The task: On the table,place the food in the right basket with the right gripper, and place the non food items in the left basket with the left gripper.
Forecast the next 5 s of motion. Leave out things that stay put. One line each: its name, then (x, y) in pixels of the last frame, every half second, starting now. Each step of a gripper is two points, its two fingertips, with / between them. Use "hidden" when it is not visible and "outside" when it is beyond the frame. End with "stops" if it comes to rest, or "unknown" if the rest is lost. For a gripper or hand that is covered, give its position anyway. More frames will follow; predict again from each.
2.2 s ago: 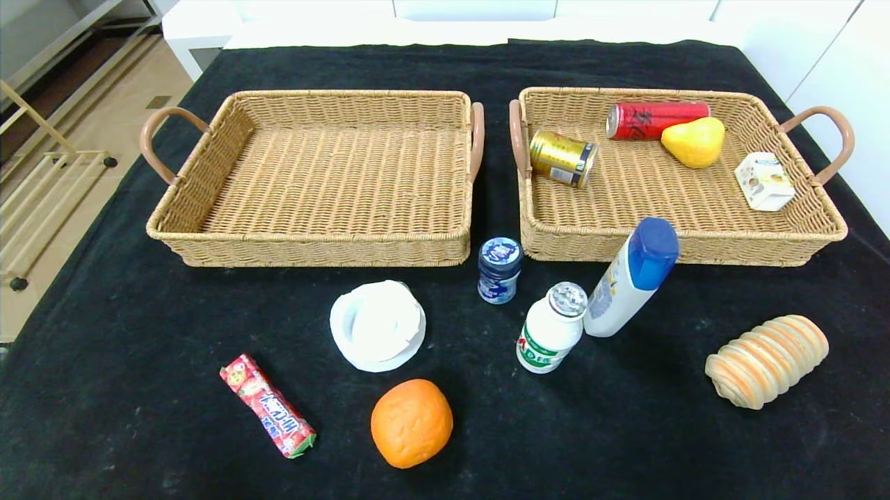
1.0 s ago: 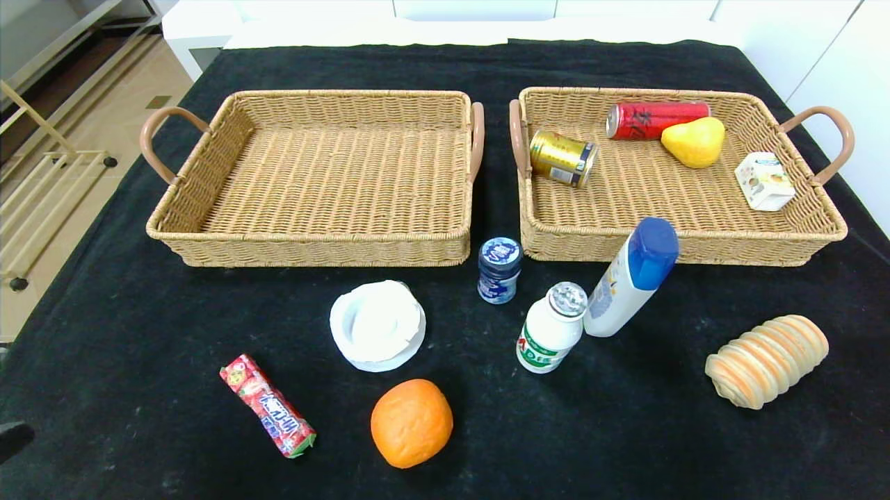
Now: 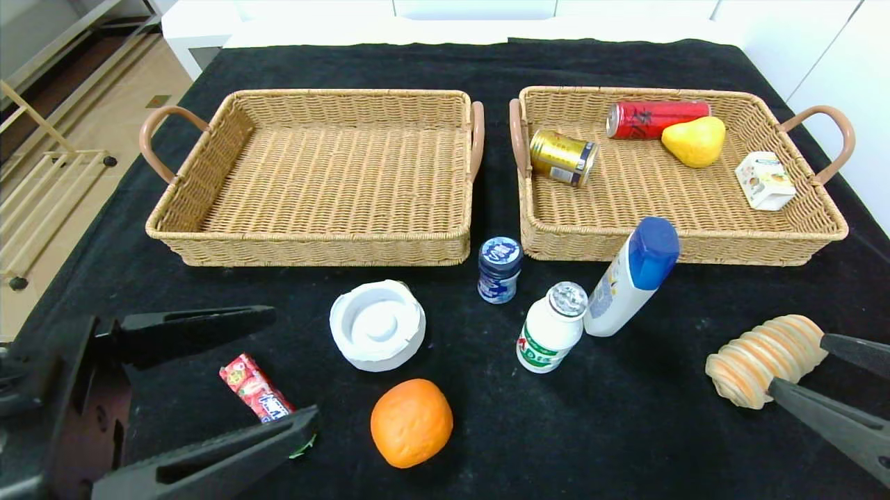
robot's left gripper: (268, 321)/(304, 426) (286, 295)/(331, 377) (275, 300)/(322, 380) (270, 282)/(317, 361) (272, 291)/(318, 372) (279, 318)/(325, 402) (267, 280)/(313, 360) stops
robot's right gripper: (779, 385)/(829, 341) (761, 365)/(816, 328) (754, 361)/(813, 328) (776, 322)/(863, 322) (777, 301)/(870, 344) (750, 312)/(835, 365) (739, 330)/(821, 384) (728, 339)/(809, 392) (723, 339)/(801, 391) (743, 361)/(777, 383) (745, 367)/(771, 384)

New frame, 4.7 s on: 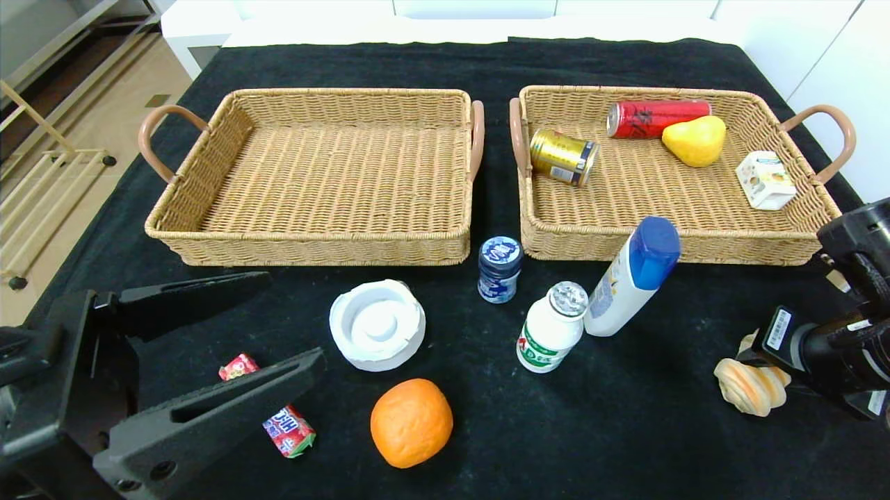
striped bread roll: (769, 367) (769, 367) (791, 338) (807, 276) (781, 190) (742, 156) (719, 153) (672, 169) (634, 178) stops
robot's right gripper: (747, 364)/(774, 382) (744, 368)/(770, 384) (760, 356)/(781, 368) (783, 287)/(803, 294) (761, 193)/(780, 200) (715, 164)/(731, 169) (699, 156)/(722, 164) (683, 152)/(734, 170) (684, 162)/(749, 184) (713, 232)/(795, 248) (745, 351)/(825, 341)

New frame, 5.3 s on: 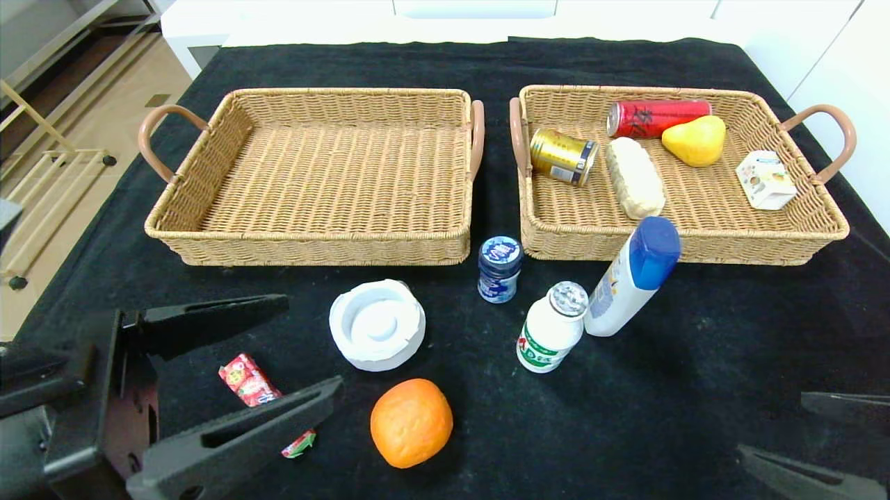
white drink bottle with green label: (551, 328) (551, 328) (551, 328) (551, 328) (551, 328) (550, 328) (549, 327) (551, 326) (549, 327) (548, 329) (562, 342)
robot's left gripper: (283, 303)/(330, 389) (295, 311)/(349, 394) (292, 308)/(347, 390) (284, 302)/(341, 383) (275, 296)/(330, 380) (273, 296)/(328, 383) (266, 290)/(319, 380) (267, 292)/(320, 384) stops
robot's right gripper: (749, 447)/(812, 399) (680, 490)/(733, 407) (590, 446)/(665, 379) (543, 423)/(625, 360) (523, 396)/(610, 346) (501, 372)/(591, 329) (494, 353)/(584, 318) (499, 339)/(587, 310) (510, 328)/(580, 308) (523, 327)/(566, 314) (523, 336)/(567, 321)

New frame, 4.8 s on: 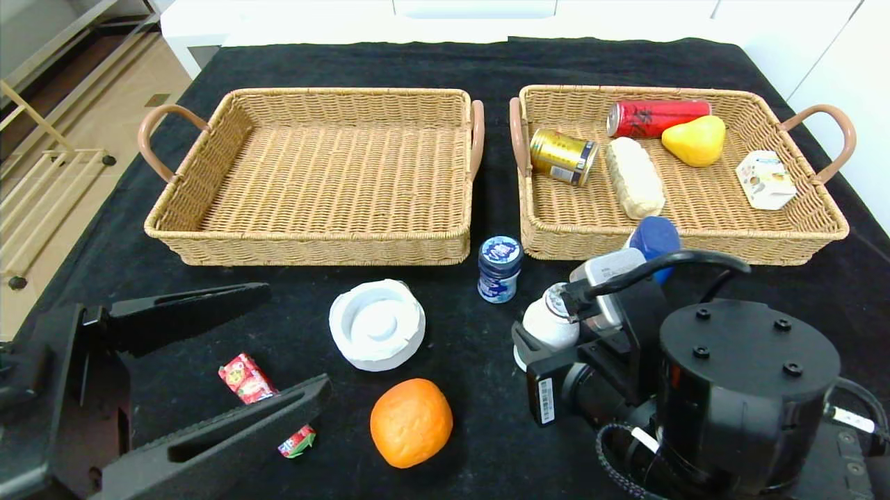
striped bread roll: (634, 178) (634, 178) (634, 178) (634, 178) (634, 178) (634, 178) (637, 176) (649, 168) (656, 163) (649, 164) (642, 166)
white drink bottle with green label: (548, 329) (583, 362) (644, 380) (706, 369) (743, 329) (753, 242) (747, 173) (741, 181) (736, 187) (731, 185) (727, 183)
yellow pear: (695, 140) (695, 140) (695, 140) (695, 140) (695, 140) (695, 140) (696, 140) (698, 140) (703, 139) (715, 136) (726, 132)
robot's right gripper: (523, 328)/(566, 315) (546, 359)/(591, 339) (603, 383)/(648, 359) (666, 377)/(710, 357) (701, 342)/(745, 330) (723, 244)/(769, 239) (718, 153)/(763, 154) (705, 139)/(747, 140) (690, 144)/(755, 145) (693, 177)/(773, 175) (707, 256)/(799, 241)

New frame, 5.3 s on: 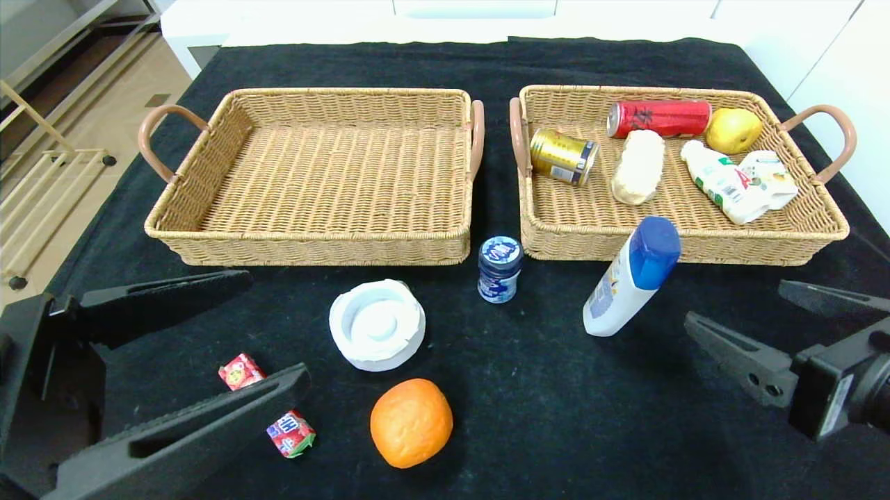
white shampoo bottle with blue cap: (630, 278) (630, 278) (630, 278) (630, 278) (631, 277) (632, 276) (629, 246) (621, 214) (550, 181) (478, 147) (435, 132)
robot's left gripper: (250, 284)/(298, 383) (239, 277)/(285, 378) (237, 277)/(283, 380) (233, 275)/(277, 379) (232, 274)/(276, 379) (229, 273)/(272, 378) (228, 273)/(271, 378) (223, 266)/(266, 369) (200, 240)/(247, 320) (181, 230)/(228, 305) (170, 224)/(213, 302)
robot's right gripper: (698, 312)/(788, 284) (660, 355)/(745, 312) (612, 308)/(705, 283) (590, 291)/(681, 276) (592, 265)/(681, 257) (610, 270)/(645, 266) (610, 272)/(642, 268) (593, 215)/(630, 210) (506, 135)/(546, 135) (425, 114)/(465, 114) (411, 125)/(447, 125)

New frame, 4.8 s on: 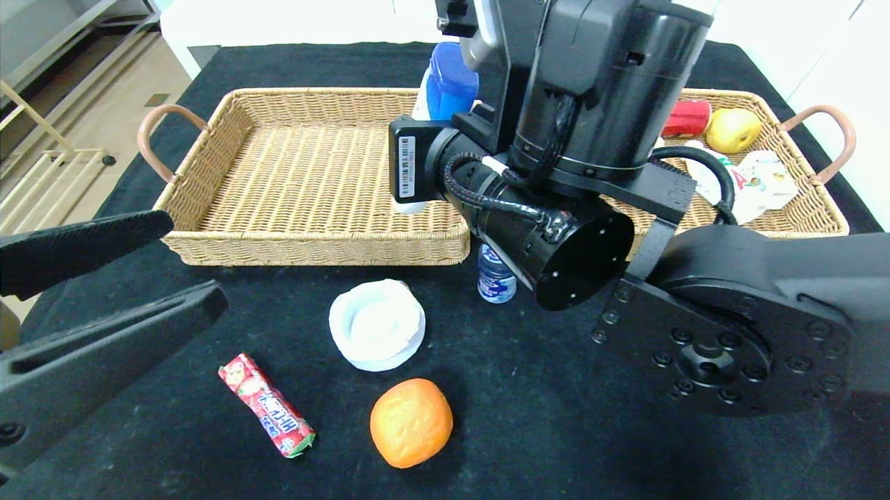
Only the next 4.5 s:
white shampoo bottle with blue cap: (435, 126) (432, 147) (425, 162) (420, 169) stops
robot's left gripper: (170, 223)/(213, 300) (171, 226)/(215, 304) (177, 231)/(223, 310) (182, 234)/(229, 312) (183, 235)/(230, 313) (188, 244)/(237, 325) (193, 247)/(242, 328) (201, 253)/(252, 334) stops
robot's right gripper: (405, 123)/(444, 123) (409, 140)/(442, 139) (406, 148)/(447, 146) (389, 152)/(458, 148) (387, 164)/(473, 158) (424, 192)/(515, 177) (470, 242)/(558, 217) (476, 254)/(565, 239) (462, 270)/(545, 256) (458, 274)/(538, 262)

